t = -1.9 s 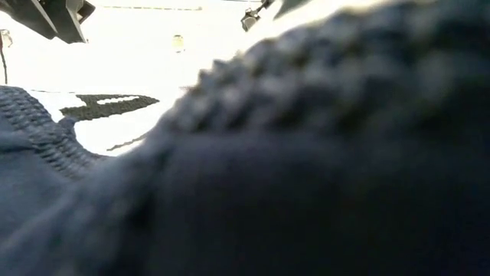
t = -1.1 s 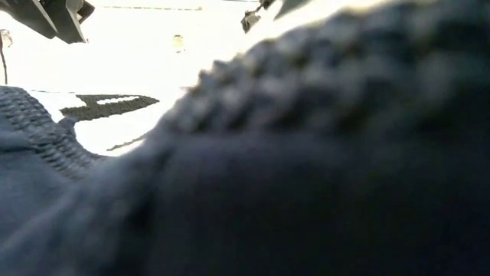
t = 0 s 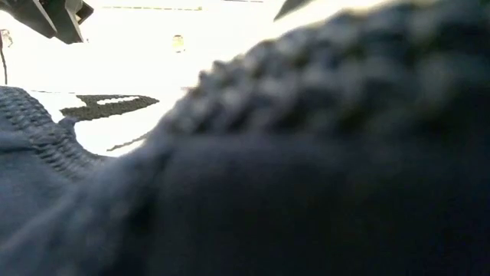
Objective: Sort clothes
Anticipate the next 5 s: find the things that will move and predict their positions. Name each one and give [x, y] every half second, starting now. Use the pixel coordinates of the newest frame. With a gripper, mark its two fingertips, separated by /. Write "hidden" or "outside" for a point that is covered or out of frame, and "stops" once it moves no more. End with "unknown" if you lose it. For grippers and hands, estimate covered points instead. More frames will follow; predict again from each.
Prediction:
white sock: [84, 73] [84, 73] [84, 73] [85, 73] [86, 70] [101, 55] [122, 38] hidden hidden hidden hidden
left gripper: [52, 38]/[80, 43] [46, 27]/[85, 42] [62, 45]/[118, 63] [94, 71]/[156, 88] [131, 80]/[162, 86] outside outside outside outside outside outside

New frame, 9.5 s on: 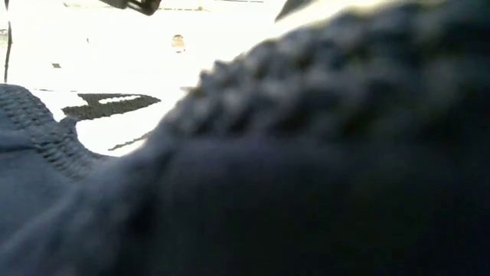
navy Puma boxer briefs: [260, 169] [260, 169] [260, 169] [260, 169] [260, 169] [260, 169] [260, 169] [260, 175] [236, 189] [199, 130] [172, 65]
left gripper: outside outside outside [30, 96]/[154, 98] [72, 91]/[148, 94] [70, 95]/[137, 97] [73, 95]/[137, 98] [49, 83]/[123, 92] [42, 16]/[114, 33] outside outside
right gripper: outside outside outside outside outside outside outside [375, 146]/[276, 146] [352, 147]/[285, 143] outside outside

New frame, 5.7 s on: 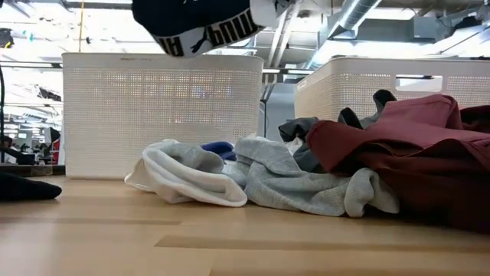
navy Puma boxer briefs: [207, 12] [203, 2] [226, 5] [219, 8] [224, 4] [204, 4] [186, 18] [169, 45] hidden hidden hidden
left gripper: outside outside outside outside outside outside outside [153, 15]/[161, 12] [151, 50]/[158, 47] [144, 80]/[159, 78] [136, 78]/[161, 77]

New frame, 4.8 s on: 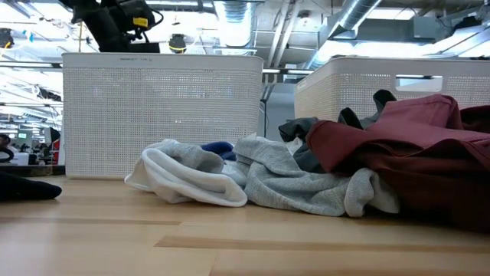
black garment with tag: [17, 187] [17, 187] [17, 187] [17, 187] [17, 187] [17, 187] [17, 187] [17, 187] [17, 187] [19, 188] [28, 187]
left gripper: [138, 88]/[161, 86] [134, 63]/[160, 63] [130, 38]/[160, 41] outside outside outside outside outside outside outside outside
right gripper: outside outside outside outside outside outside [46, 5]/[64, 27] [27, 35]/[36, 86] [115, 91]/[131, 113] [192, 114]/[211, 104] [200, 101]/[218, 93]

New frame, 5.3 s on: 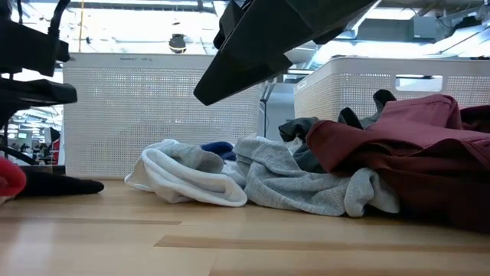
black garment with tag: [37, 184] [47, 132] [62, 92] [56, 88] [85, 66] [82, 46] [85, 54] [129, 27] [169, 11] [184, 29] [200, 46]
red sock: [8, 178] [11, 174] [31, 181] stops
cream striped sock: [2, 199] [31, 190] [80, 196] stops
left gripper: outside [6, 99]/[8, 99] [31, 19]/[42, 19] outside outside outside outside outside outside outside outside
right gripper: [199, 100]/[217, 92] [160, 74]/[175, 73] [67, 40]/[88, 54] [53, 0]/[77, 7] [85, 0]/[99, 1] [95, 0]/[106, 0] [99, 0]/[110, 0] outside outside outside [191, 61]/[201, 58]

